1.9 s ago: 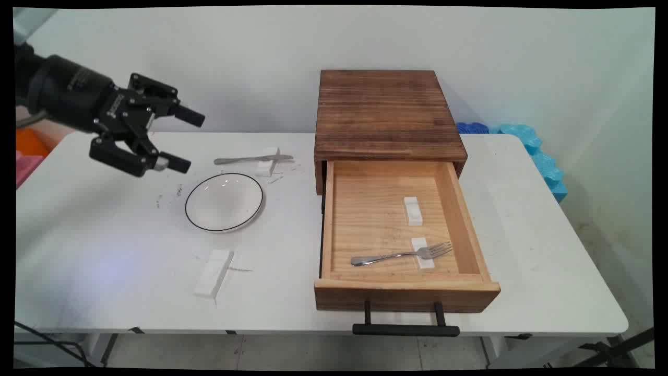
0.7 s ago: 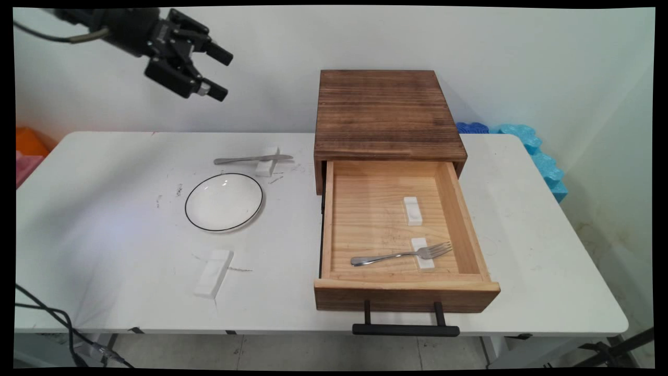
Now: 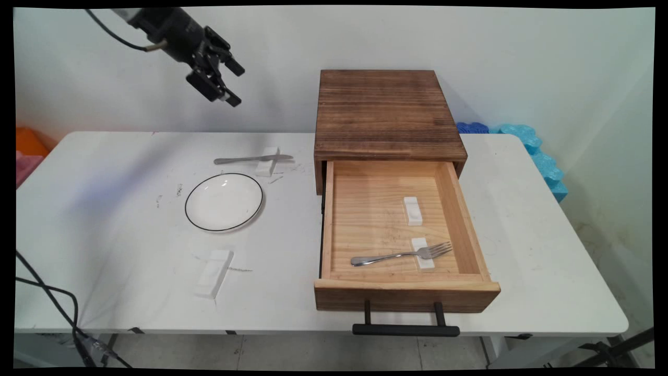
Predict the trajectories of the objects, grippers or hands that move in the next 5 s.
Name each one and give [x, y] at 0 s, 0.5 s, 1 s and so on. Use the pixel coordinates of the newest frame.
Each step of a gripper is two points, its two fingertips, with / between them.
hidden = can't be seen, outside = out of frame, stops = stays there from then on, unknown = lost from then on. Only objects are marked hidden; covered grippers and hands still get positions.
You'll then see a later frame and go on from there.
silver table knife: [254, 159] [254, 159] [254, 159] [254, 159] [254, 159] [254, 159] [254, 158] [253, 155] [247, 139] [239, 122] [228, 103]
black robot gripper: [238, 103]/[243, 72] [243, 121]/[249, 93] [245, 139]/[250, 114] [245, 150]/[250, 126] [244, 162]/[250, 139] [247, 165]/[252, 146] [251, 163]/[254, 155] [250, 160]/[253, 153] [244, 145]/[247, 139] [235, 129]/[238, 123] [224, 111]/[228, 105]

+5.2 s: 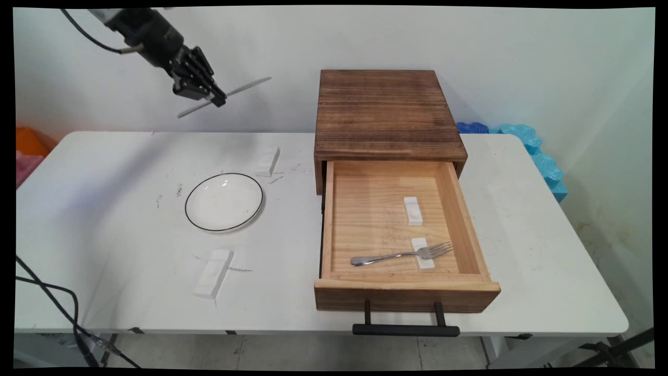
silver table knife: [224, 96] [236, 80] [273, 89] [312, 99] [349, 112] [373, 141] [387, 163] [393, 179] [395, 191] [396, 198] [396, 204]
black robot gripper: [221, 104]/[224, 98] [232, 91]/[235, 83] [268, 100]/[271, 92] [306, 110]/[309, 103] [342, 123]/[345, 116] [367, 151]/[368, 143] [382, 171]/[383, 164] [388, 188]/[389, 181] [390, 199]/[390, 191] [391, 206]/[391, 197] [392, 211]/[392, 203]

